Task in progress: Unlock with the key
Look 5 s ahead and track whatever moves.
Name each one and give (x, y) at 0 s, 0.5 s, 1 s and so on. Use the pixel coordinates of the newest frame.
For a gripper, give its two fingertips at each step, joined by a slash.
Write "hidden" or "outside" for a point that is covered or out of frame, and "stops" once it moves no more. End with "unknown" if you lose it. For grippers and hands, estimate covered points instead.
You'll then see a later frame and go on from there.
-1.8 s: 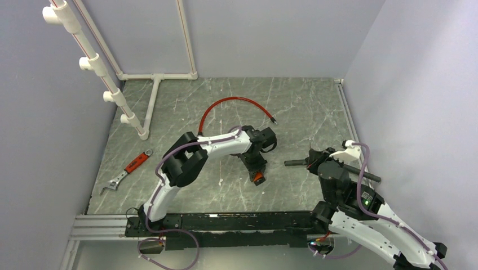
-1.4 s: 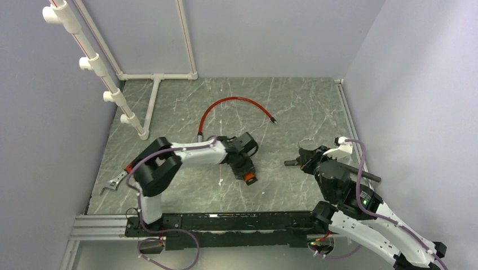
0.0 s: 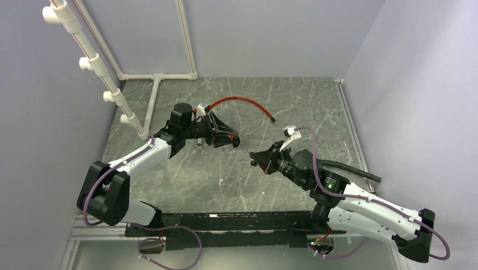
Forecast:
orange and black padlock: (232, 139) (230, 140) (229, 140) (228, 139) (228, 139) (228, 138) (227, 137) (225, 137) stops
black-headed keys on a ring: (252, 159) (246, 157) (242, 155) (241, 153) (240, 153) (239, 152) (237, 150) (234, 148) stops
robot's left gripper: (235, 140)/(237, 133) (233, 142)/(236, 136) (230, 141)/(234, 134) (230, 140)/(233, 134) (230, 140)/(233, 133) (229, 140)/(233, 133) (229, 139)/(232, 133) (227, 137)/(230, 131) (222, 139)/(225, 132) (224, 136)/(227, 129) (220, 140)/(224, 133)
robot's right gripper: (253, 154)/(253, 153) (246, 153)/(247, 153) (242, 149)/(242, 149) (240, 149)/(240, 149) (239, 149)/(239, 149) (238, 147)/(239, 147) (237, 146)/(237, 146) (234, 144)/(234, 144) (229, 145)/(230, 144) (232, 141)/(233, 141) (229, 144)/(230, 144)

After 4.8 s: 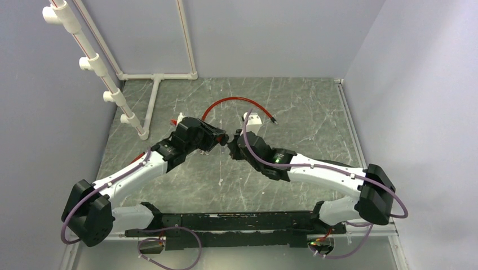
orange and black padlock: (220, 138) (223, 138) (225, 136) (228, 132) (227, 127) (225, 122) (222, 116) (223, 119) (225, 125) (226, 130) (227, 130)
black-headed keys on a ring: (231, 148) (231, 146) (230, 146) (236, 143) (235, 140) (232, 139) (226, 136) (225, 139) (225, 144) (225, 148) (226, 148)
robot's left gripper: (221, 139)/(225, 132) (224, 139)/(227, 132) (224, 138)/(227, 131) (229, 135)/(233, 129) (228, 130)/(231, 125) (225, 125)/(229, 121) (221, 118)/(226, 116) (223, 117)/(227, 117) (221, 127)/(226, 125) (223, 133)/(229, 131) (222, 131)/(228, 129)
robot's right gripper: (230, 144)/(231, 144) (231, 141)/(232, 141) (230, 141)/(231, 141) (237, 139)/(238, 139) (234, 136)/(234, 137) (229, 135)/(229, 135) (225, 130)/(225, 130) (224, 130)/(222, 131) (223, 139)/(228, 136) (220, 142)/(228, 137) (220, 138)/(228, 135)

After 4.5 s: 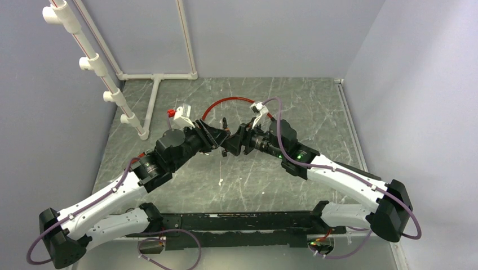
orange and black padlock: (226, 131) (227, 130) (227, 130) (227, 130) (228, 134) (227, 145) (223, 153) (223, 157) (223, 163) (224, 171) (232, 153)
black-headed keys on a ring: (225, 148) (226, 148) (228, 148) (228, 149) (229, 150) hidden hidden hidden (229, 180) (229, 189) (235, 169)
robot's left gripper: (223, 133)/(229, 131) (222, 131)/(228, 129) (223, 131)/(229, 129) (223, 131)/(229, 129) (219, 137)/(233, 133) (215, 137)/(228, 133) (222, 137)/(226, 136) (226, 139)/(227, 139) (231, 147)/(231, 148) (235, 158)/(235, 159) (219, 144)/(229, 158)
robot's right gripper: (220, 142)/(228, 137) (219, 138)/(228, 135) (218, 138)/(225, 136) (219, 137)/(224, 136) (223, 141)/(229, 140) (223, 155)/(227, 152) (221, 162)/(225, 158) (220, 165)/(223, 161) (219, 174)/(221, 169) (221, 186)/(221, 181) (226, 170)/(228, 165)

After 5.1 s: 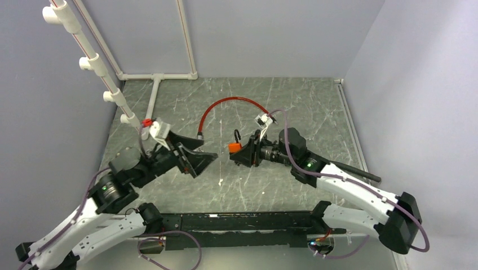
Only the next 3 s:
orange and black padlock: (235, 145) (237, 138) (235, 134) (228, 137) stops
black-headed keys on a ring: (238, 161) (239, 152) (237, 147) (233, 148) stops
robot's left gripper: (204, 141)/(217, 153) (158, 156)/(180, 157) (151, 160)/(173, 161) (151, 160)/(173, 161) (158, 157)/(181, 159) (169, 152)/(194, 153) (157, 148)/(184, 149)
robot's right gripper: (230, 157)/(233, 154) (232, 140)/(236, 141) (230, 141)/(233, 143) (230, 136)/(239, 142) (232, 136)/(250, 133) (260, 137)/(281, 136) (266, 146)/(286, 144)

